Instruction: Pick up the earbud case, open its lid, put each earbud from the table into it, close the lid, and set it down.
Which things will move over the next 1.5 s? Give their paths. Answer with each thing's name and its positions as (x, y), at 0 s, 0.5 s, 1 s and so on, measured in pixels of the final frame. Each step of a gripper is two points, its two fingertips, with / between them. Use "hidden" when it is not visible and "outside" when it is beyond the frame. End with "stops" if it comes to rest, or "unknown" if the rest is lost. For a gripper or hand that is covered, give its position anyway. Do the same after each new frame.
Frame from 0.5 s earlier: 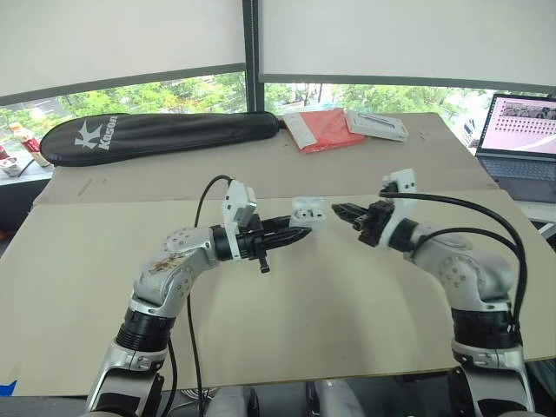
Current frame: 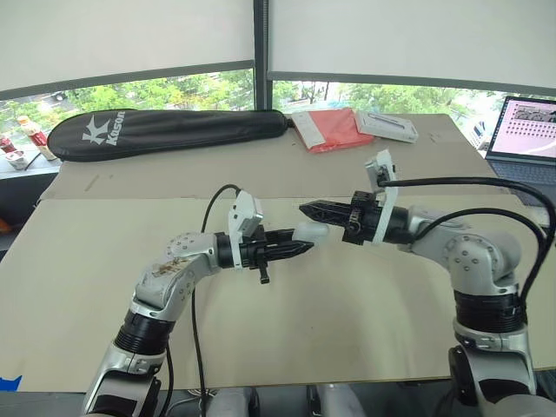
white earbud case: (310, 234) (301, 234) (295, 241) (290, 248)
left gripper: (314, 244)/(307, 231) (306, 242)/(299, 235) (254, 237)/(238, 223) (202, 232)/(178, 212)
right gripper: (299, 207)/(309, 202) (334, 228)/(349, 210) (344, 242)/(361, 219) (354, 256)/(374, 228)

